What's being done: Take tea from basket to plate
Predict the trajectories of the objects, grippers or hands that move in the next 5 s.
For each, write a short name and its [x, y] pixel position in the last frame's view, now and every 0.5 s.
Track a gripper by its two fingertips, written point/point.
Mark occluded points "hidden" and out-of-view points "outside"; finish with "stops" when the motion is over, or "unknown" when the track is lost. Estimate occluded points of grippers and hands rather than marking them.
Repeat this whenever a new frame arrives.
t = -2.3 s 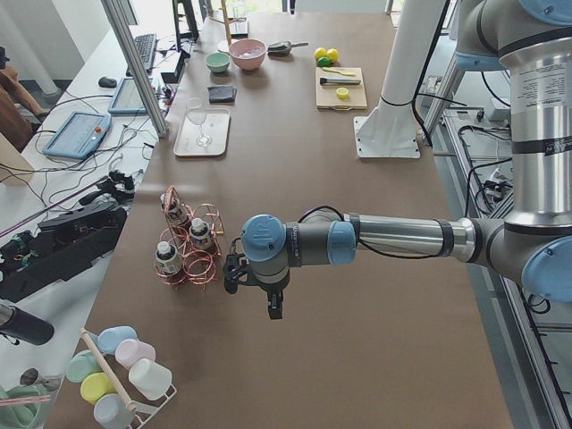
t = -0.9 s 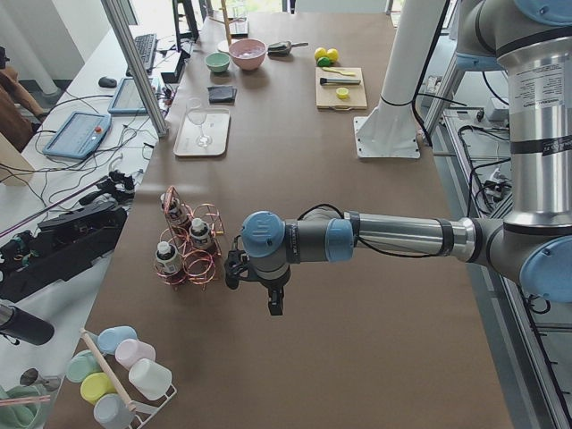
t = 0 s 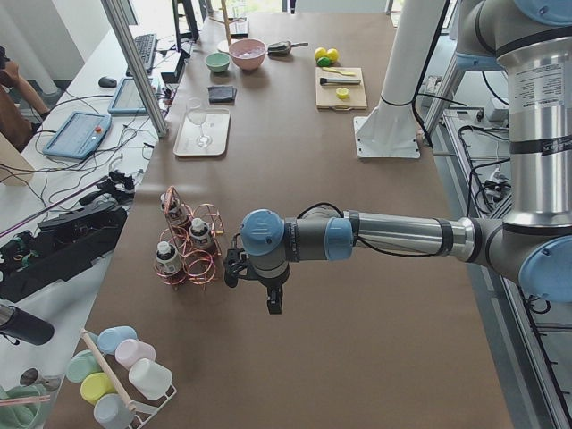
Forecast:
robot's left gripper: [278, 306]/[279, 274] [277, 305]/[278, 272] [277, 304]/[278, 271] [263, 289]/[254, 259] [244, 259]/[224, 235] [231, 239]/[206, 219] [206, 212]/[175, 200] [187, 203]/[155, 196] [184, 207]/[153, 202] [186, 206]/[159, 202] [178, 206]/[169, 204]

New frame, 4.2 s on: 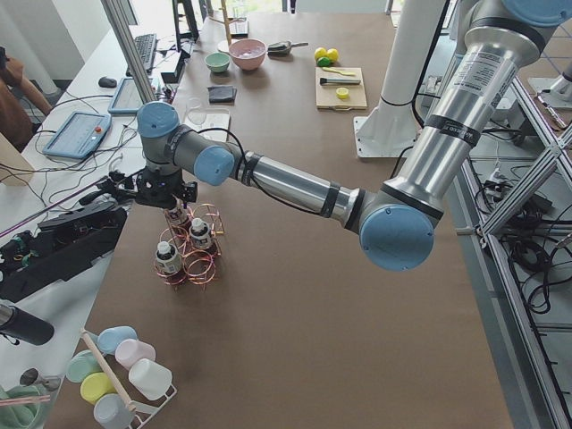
copper wire basket: [190, 244] [192, 242] [194, 239] [214, 211] [243, 178] [271, 146] [291, 129] [306, 118] stops
tea bottle: [177, 214] [179, 212] [180, 209] [200, 182] [227, 152] [254, 123] [276, 109] [292, 100] [293, 98] stops
tea bottle: [203, 239] [205, 236] [207, 233] [225, 203] [253, 171] [281, 139] [301, 124] [316, 113] stops
tea bottle: [170, 262] [171, 259] [173, 256] [197, 225] [230, 191] [262, 158] [281, 141] [294, 129] stops
robot's left gripper: [185, 207]/[156, 202] [184, 207]/[162, 204] [177, 200]/[169, 199] [198, 166]/[190, 165] [241, 129]/[234, 128] [271, 94]/[264, 94] [293, 79]/[287, 79] [305, 75]/[299, 74] stops

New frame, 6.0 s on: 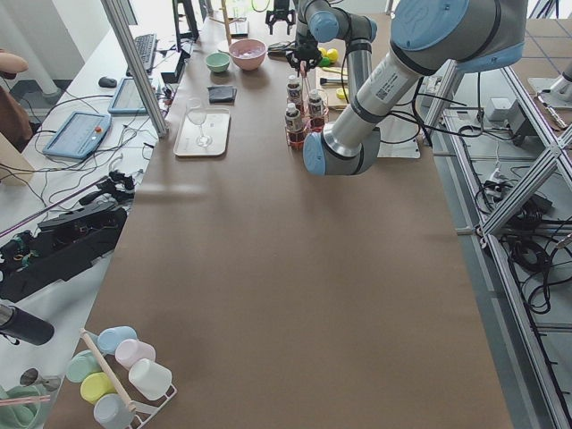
tea bottle: [295, 96] [295, 96] [295, 96] [295, 96] [295, 96] [296, 96] [297, 96] [297, 96] [297, 92] [291, 81] [274, 69]
robot's right gripper: [287, 36]/[272, 36] [288, 50]/[269, 49] [299, 60]/[279, 61] [309, 67]/[289, 69] [309, 72]/[289, 73] [303, 77]/[283, 77] [304, 82]/[286, 82] [301, 84]/[292, 84] [300, 80]/[292, 80] [293, 62]/[286, 62] [274, 35]/[266, 34]

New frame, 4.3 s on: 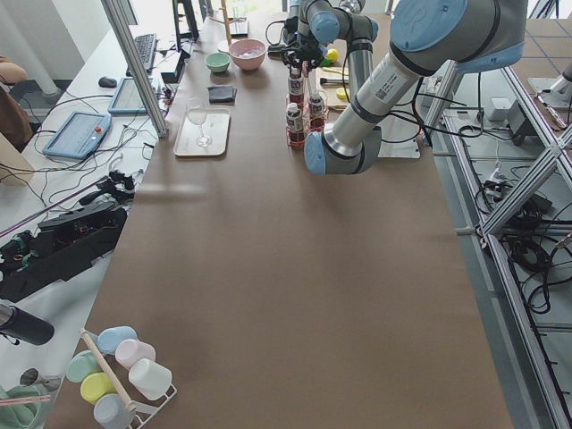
copper wire basket: [307, 114] [306, 114] [298, 113] [290, 112] [280, 117] [259, 143] [238, 168] [218, 194] [199, 220] [181, 247] [178, 252]
tea bottle: [296, 88] [282, 69] [259, 72] [234, 77] [215, 82] [211, 91] [208, 99] [206, 105] stops
tea bottle: [316, 112] [316, 112] [308, 111] [300, 110] [290, 115] [270, 141] [250, 166] [230, 192] [210, 219] [190, 245] [187, 249]
tea bottle: [295, 126] [295, 126] [287, 125] [278, 125] [267, 130] [244, 156] [221, 183] [198, 210] [176, 239] [154, 269] [150, 274]
robot's left gripper: [306, 78]/[301, 78] [306, 78]/[301, 78] [306, 79]/[300, 78] [300, 78]/[295, 77] [283, 75]/[277, 75] [263, 96]/[257, 95] [233, 131]/[226, 130] [194, 169]/[186, 168] [163, 203]/[155, 202] [149, 224]/[141, 224] [146, 227]/[138, 226]
robot's right gripper: [297, 70]/[289, 70] [280, 42]/[272, 41] [260, 33]/[252, 31] [230, 46]/[224, 44] [209, 64]/[204, 60] [197, 72]/[193, 69] [198, 81]/[195, 78] [201, 87]/[198, 83] [203, 87]/[197, 79] [208, 73]/[197, 63] [223, 69]/[212, 60]

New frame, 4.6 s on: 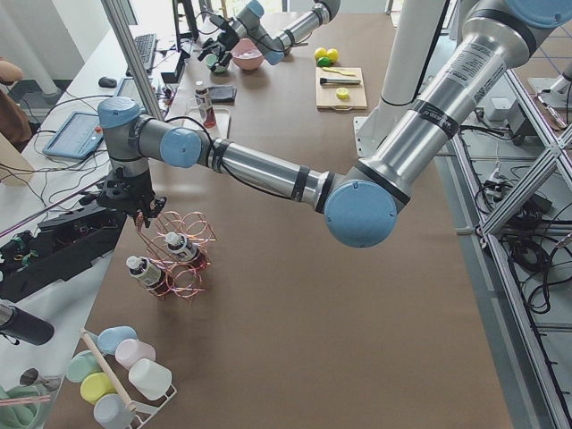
robot's left gripper: [148, 226]/[140, 225] [147, 227]/[138, 226] [158, 217]/[129, 212] [185, 205]/[153, 197] [224, 228]/[198, 212] [249, 264]/[233, 240] [268, 298]/[263, 270] [285, 321]/[284, 289] [287, 317]/[286, 284] stops
robot's right gripper: [210, 70]/[198, 61] [228, 69]/[217, 60] [254, 59]/[248, 53] [269, 38]/[269, 35] [283, 32]/[287, 27] [292, 28]/[294, 22] [298, 19]/[297, 11] [295, 15]/[295, 6] stops

